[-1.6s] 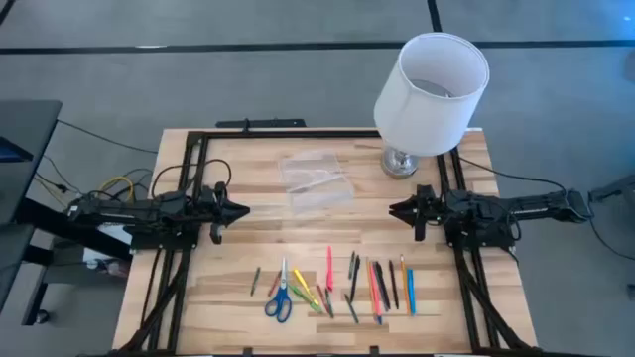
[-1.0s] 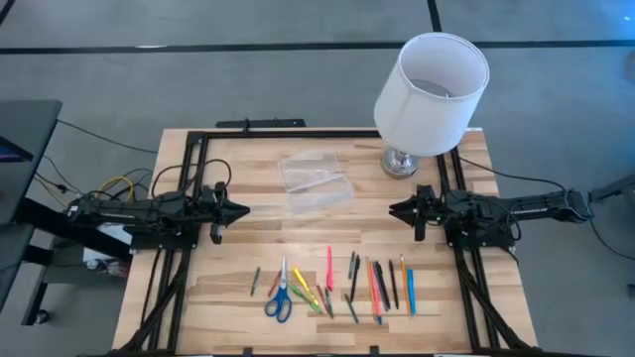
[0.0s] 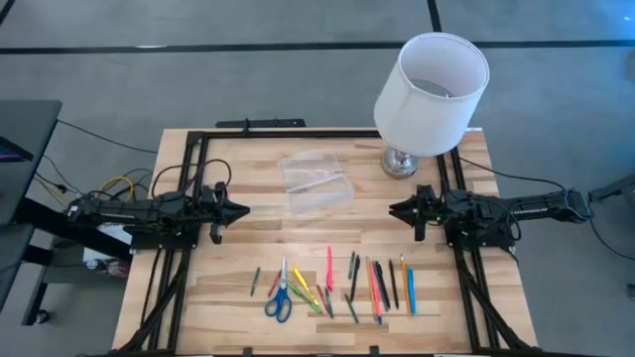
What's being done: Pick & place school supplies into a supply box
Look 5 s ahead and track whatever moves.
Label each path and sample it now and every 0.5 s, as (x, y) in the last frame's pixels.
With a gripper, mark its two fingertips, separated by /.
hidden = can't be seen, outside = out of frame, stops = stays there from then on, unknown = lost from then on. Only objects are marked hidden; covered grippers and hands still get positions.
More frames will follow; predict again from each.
robot's left gripper: (251, 210)/(251, 211) (251, 210)/(251, 211) (251, 211)/(251, 212) (251, 208)/(251, 209) (249, 201)/(249, 201) (248, 196)/(248, 197) (247, 219)/(247, 219) (255, 221)/(255, 222) stops
robot's right gripper: (389, 213)/(389, 208) (389, 213)/(389, 208) (389, 213)/(389, 208) (389, 213)/(389, 208) (389, 210)/(389, 207) (390, 199)/(390, 199) (396, 194)/(394, 193) (394, 212)/(391, 208) (382, 242)/(385, 239) (405, 277)/(411, 276) (414, 292)/(420, 291)

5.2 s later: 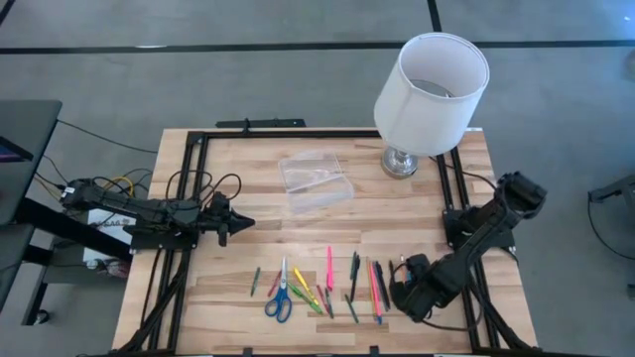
blue marker: hidden hidden hidden hidden hidden (342, 227) (321, 188) (316, 184) (321, 192) (323, 202) (324, 213)
robot's right gripper: (414, 293)/(420, 291) (411, 294)/(417, 292) (411, 294)/(413, 294) (402, 290)/(404, 290) (370, 275)/(371, 274) (341, 227)/(342, 225) (319, 184)/(320, 182) (313, 183)/(313, 181) (323, 198)/(324, 196) (324, 215)/(324, 213) (324, 218)/(324, 215)

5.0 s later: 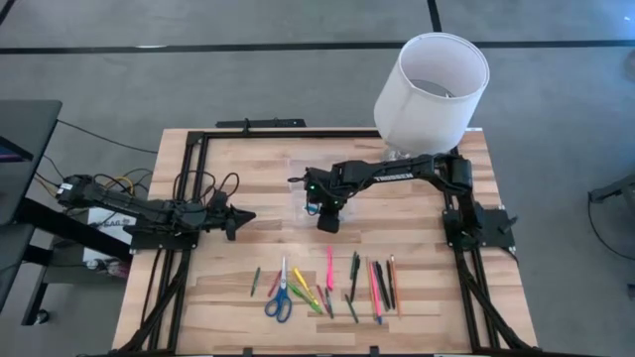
robot's left gripper: (256, 215)/(256, 216) (256, 215)/(256, 216) (256, 215)/(256, 216) (256, 216)/(256, 216) (256, 216)/(256, 217) (255, 237)/(255, 238) (255, 256)/(255, 256) (271, 289)/(271, 289) (287, 311)/(287, 311) (278, 310)/(280, 312) (276, 305)/(284, 312)
robot's right gripper: (324, 218)/(324, 215) (320, 219)/(321, 212) (308, 218)/(310, 210) (306, 222)/(307, 215) (303, 210)/(304, 203) (323, 211)/(324, 204) (363, 202)/(366, 195) (383, 202)/(386, 195) (395, 208)/(398, 201) (402, 204)/(404, 197) (402, 204)/(404, 197)

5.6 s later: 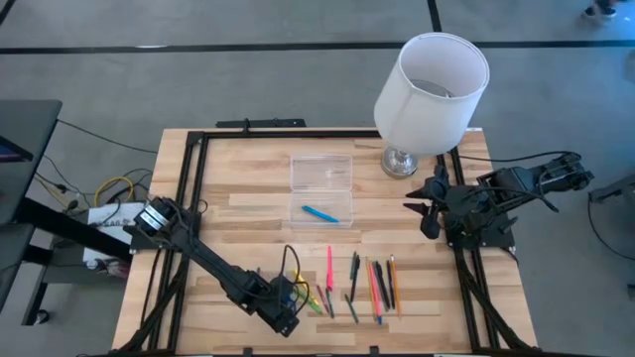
robot's left gripper: (279, 313)/(284, 319) (265, 313)/(269, 319) (265, 317)/(271, 323) (265, 321)/(271, 326) (263, 314)/(269, 319) (266, 315)/(272, 319) (264, 310)/(272, 313) (259, 307)/(271, 313) (262, 304)/(270, 312) (262, 302)/(266, 307) (264, 301)/(267, 305)

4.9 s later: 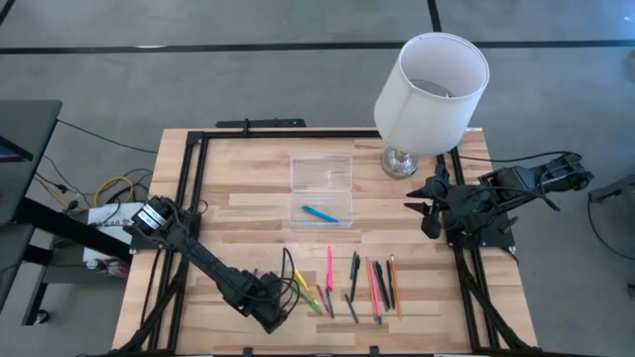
blue-handled scissors: hidden hidden hidden hidden hidden (288, 260) hidden (316, 202) (322, 198) (319, 204) (317, 205)
robot's left gripper: (264, 300)/(267, 306) (264, 301)/(268, 305) (265, 301)/(269, 306) (267, 300)/(270, 304) (277, 294)/(280, 298) (278, 249)/(279, 255) (291, 207)/(291, 212) (305, 206)/(305, 211) (305, 199)/(305, 204) (303, 205)/(302, 209) (301, 208)/(300, 212)
robot's right gripper: (405, 204)/(407, 196) (404, 204)/(406, 196) (404, 204)/(406, 196) (404, 204)/(406, 196) (404, 204)/(406, 196) (404, 204)/(406, 196) (399, 203)/(402, 196) (387, 208)/(390, 202) stops

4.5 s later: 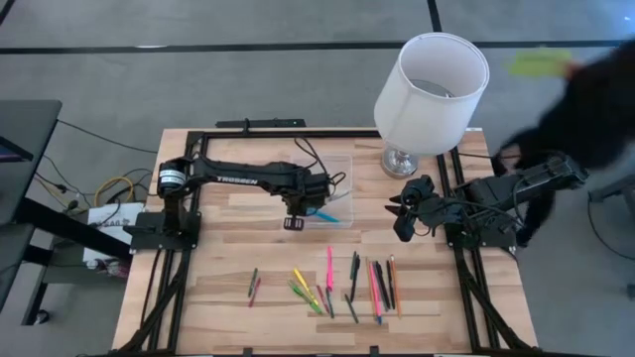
robot's left gripper: (303, 205)/(302, 209) (301, 208)/(300, 212) (303, 207)/(303, 212) (299, 210)/(298, 214) (299, 210)/(299, 216) (305, 206)/(305, 216) (318, 198)/(317, 208) (316, 194)/(315, 204) stops
robot's right gripper: (386, 207)/(390, 201) (386, 205)/(390, 199) (386, 205)/(390, 198) (386, 203)/(390, 197) (386, 203)/(390, 197) (386, 207)/(390, 201) (385, 244)/(390, 240) (392, 269)/(398, 267) (391, 279)/(398, 277) (395, 273)/(402, 271) (394, 281)/(401, 279)

